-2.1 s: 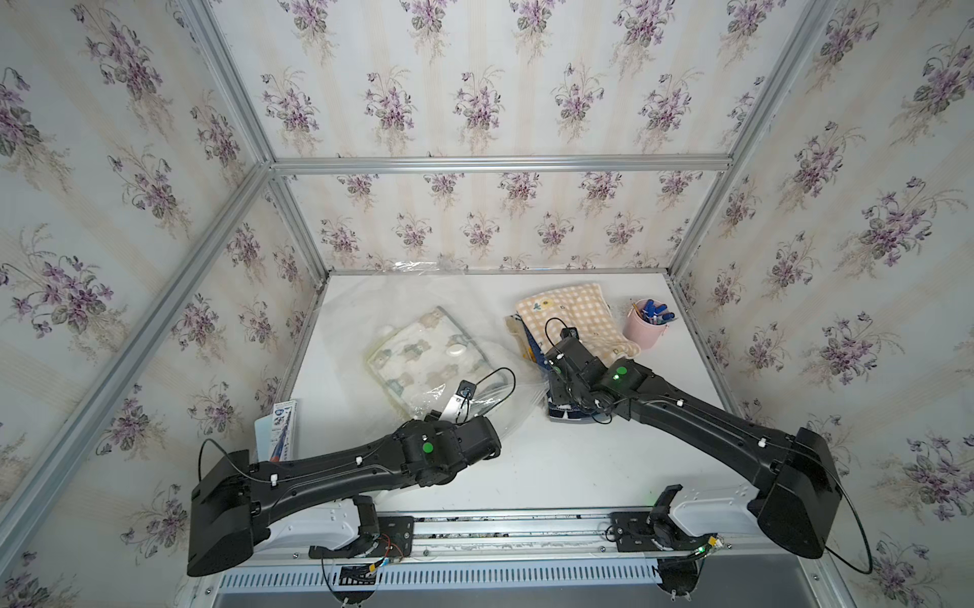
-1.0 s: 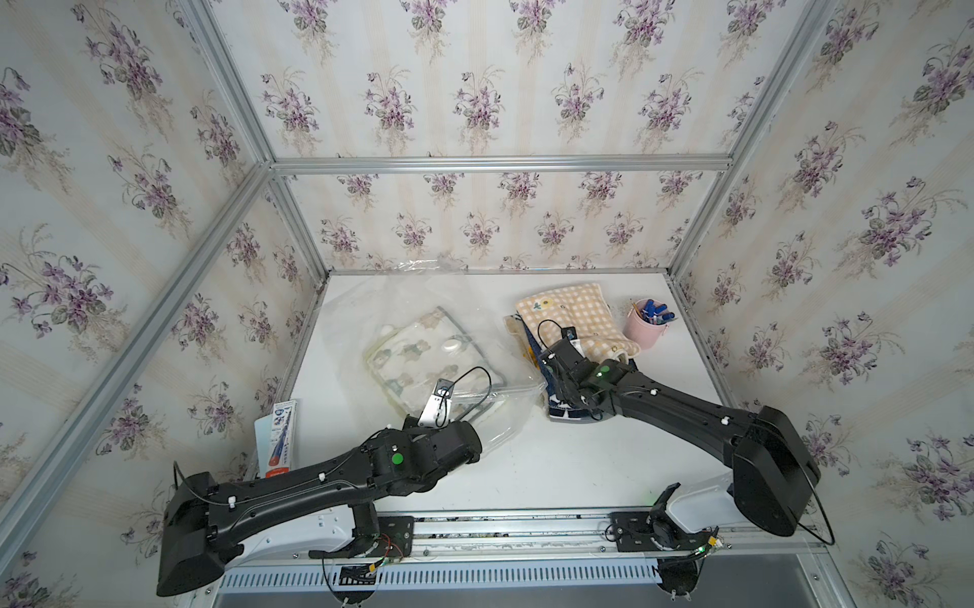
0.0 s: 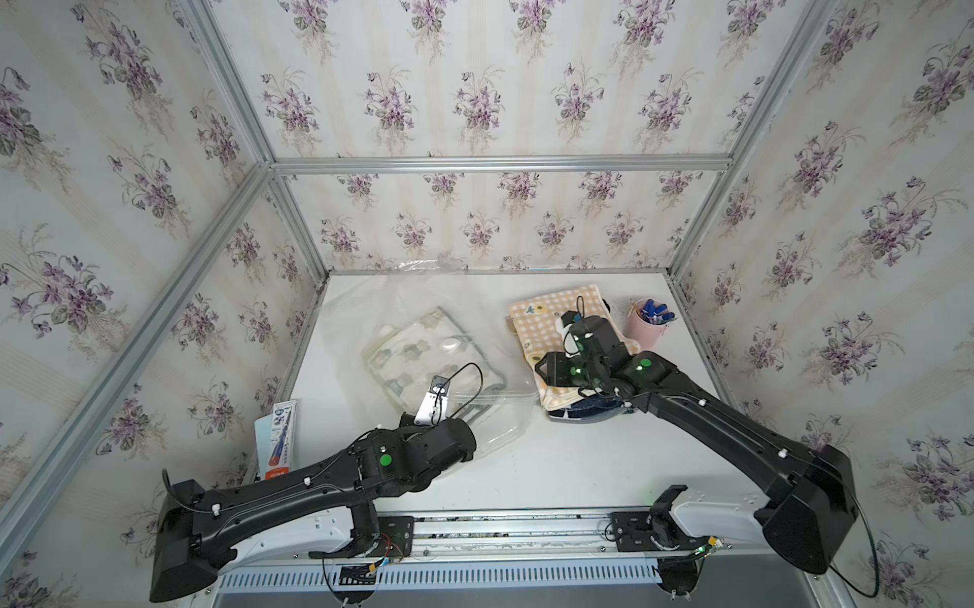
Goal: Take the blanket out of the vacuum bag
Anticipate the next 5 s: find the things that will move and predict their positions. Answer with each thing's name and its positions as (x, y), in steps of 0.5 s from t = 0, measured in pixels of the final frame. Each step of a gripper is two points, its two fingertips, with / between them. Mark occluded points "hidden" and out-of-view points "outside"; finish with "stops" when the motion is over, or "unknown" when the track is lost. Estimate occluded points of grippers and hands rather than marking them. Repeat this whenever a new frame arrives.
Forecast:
robot's right gripper: (537, 368)/(554, 368) (613, 363)/(627, 375) (606, 370)/(614, 384) (604, 377)/(607, 381) (612, 371)/(612, 372) (623, 381)/(626, 384) (626, 376)/(631, 380) (614, 383)/(614, 383) (579, 371)/(581, 372) (524, 428)/(525, 428) (480, 435)/(481, 435)

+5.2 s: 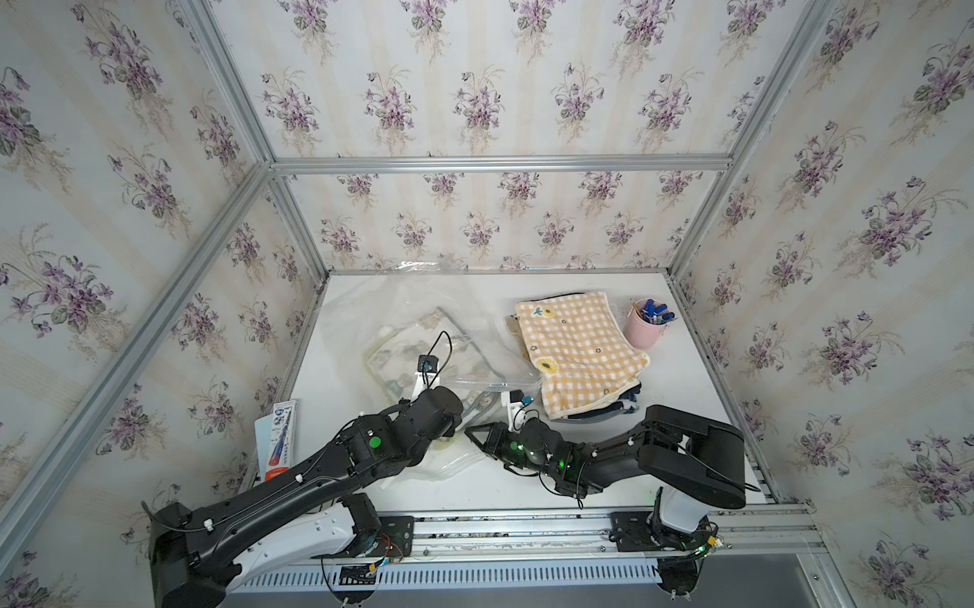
robot's right gripper: (467, 430)/(467, 430) (469, 415)/(474, 420) (462, 412)/(467, 418) (451, 404)/(456, 408) (460, 411)/(467, 418) (450, 409)/(460, 417) (441, 408)/(443, 410) (439, 398)/(440, 399) (446, 403)/(454, 413) (435, 390)/(442, 400) (439, 392)/(440, 393)

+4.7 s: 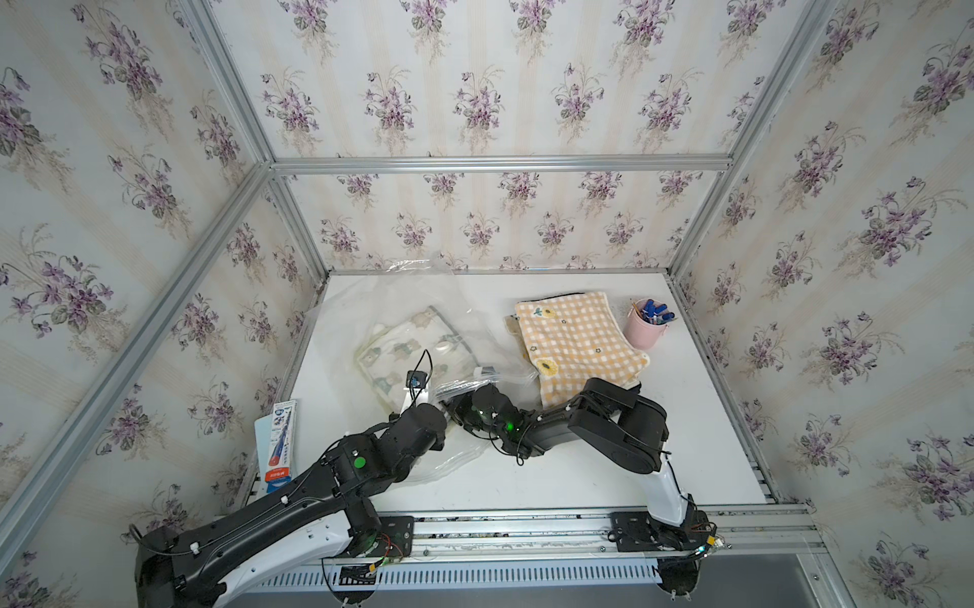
white patterned blanket: (422, 363) (424, 369) (441, 381) (458, 393) (477, 394) (511, 312) (550, 287) (572, 296) (576, 318) (579, 335) (580, 344)
robot's right gripper: (437, 394)/(440, 398) (442, 390)/(443, 391) (451, 404)/(451, 405) (458, 418)/(459, 419) (476, 363)/(477, 363) (523, 256)/(524, 256) (577, 244)/(577, 244) (586, 218)/(586, 219) (590, 340)/(591, 341) (597, 341)/(598, 342) (597, 372)/(613, 386)

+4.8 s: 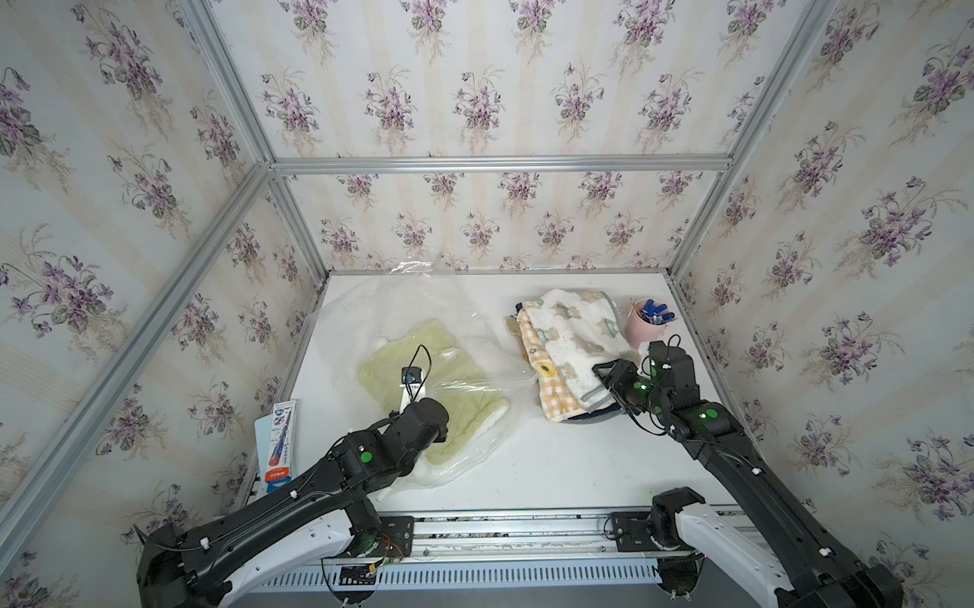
robot's right gripper: (594, 367)/(606, 381) (615, 381)/(631, 392) (560, 385)/(574, 385) (574, 382)/(584, 382) (576, 374)/(577, 374) (555, 381)/(556, 380) (544, 395)/(553, 394) (520, 329)/(542, 326) (535, 312)/(539, 312) (549, 297)/(550, 297) (536, 300)/(551, 302)

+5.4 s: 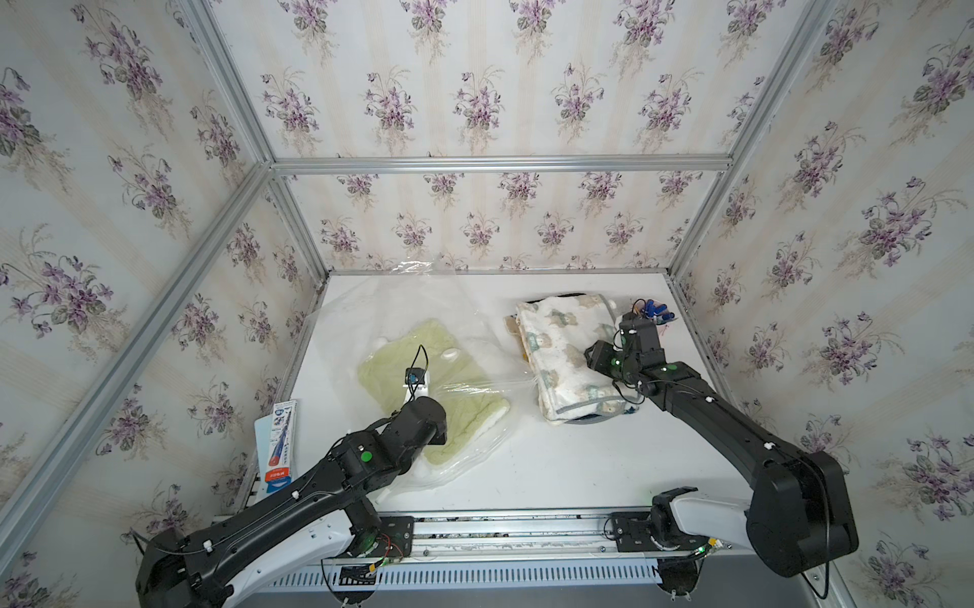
light green blanket with pompoms: (432, 389) (432, 386) (431, 382) (431, 379) (430, 377) (427, 378) (424, 377) stops
robot's left gripper: (434, 407)/(437, 407) (421, 415)/(425, 415) (417, 400)/(420, 399) (423, 377)/(425, 376) (423, 376)/(425, 376) (419, 391)/(422, 389) stops
robot's right gripper: (585, 353)/(602, 360) (583, 349)/(595, 354) (544, 368)/(551, 370) (523, 376)/(525, 380) (483, 392)/(488, 397) (468, 409)/(480, 418) (457, 415)/(470, 426) (451, 412)/(455, 415) (450, 414)/(463, 424) (440, 412)/(453, 424) (439, 412)/(443, 417)

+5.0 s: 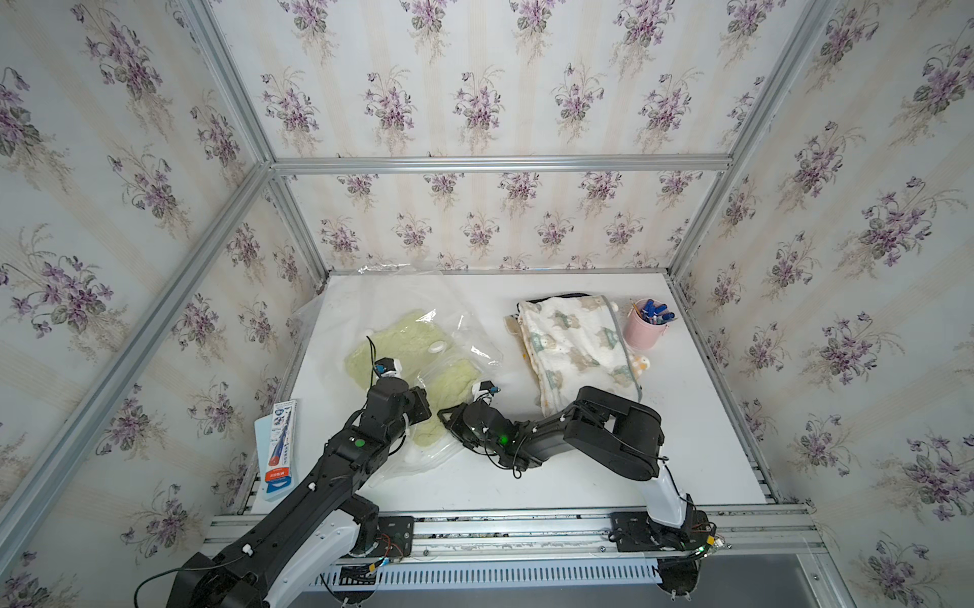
light green blanket with pompoms: (417, 374) (425, 379) (441, 390) (454, 401) (462, 411) (472, 389) (512, 312) (562, 279) (571, 282) (579, 323) (577, 327)
robot's right gripper: (439, 413)/(442, 416) (447, 410)/(447, 411) (455, 409)/(456, 409) (469, 412)/(470, 413) (475, 409)/(475, 409) (485, 342)/(486, 342) (528, 245)/(529, 245) (591, 238)/(591, 239) (602, 197)/(603, 198) (608, 353)/(608, 353) (599, 334)/(600, 335)

